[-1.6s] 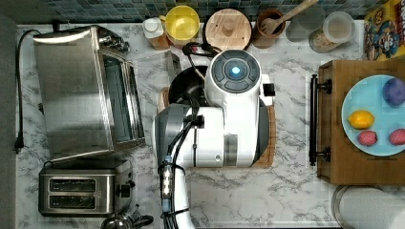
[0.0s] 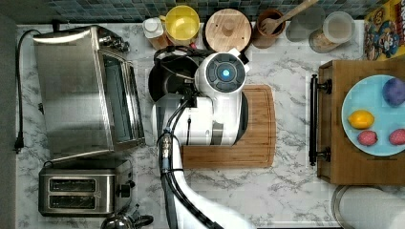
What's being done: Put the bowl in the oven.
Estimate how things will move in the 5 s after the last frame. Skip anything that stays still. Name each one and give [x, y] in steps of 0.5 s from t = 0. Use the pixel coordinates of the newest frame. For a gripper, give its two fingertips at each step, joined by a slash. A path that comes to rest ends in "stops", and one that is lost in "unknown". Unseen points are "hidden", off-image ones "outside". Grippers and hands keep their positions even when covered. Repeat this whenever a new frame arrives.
black bowl: [177, 75] [159, 77] [141, 80] [133, 84] [128, 88] [122, 90] hidden hidden [100, 101] stops
gripper: [208, 87]/[202, 86] [193, 86]/[188, 86] [166, 92]/[161, 92] [153, 89]/[148, 90] [149, 84]/[143, 84] [143, 86]/[138, 86] [132, 92]/[127, 92] [133, 96]/[121, 96] [134, 97]/[118, 92] [150, 94]/[135, 88] [152, 92]/[136, 86]

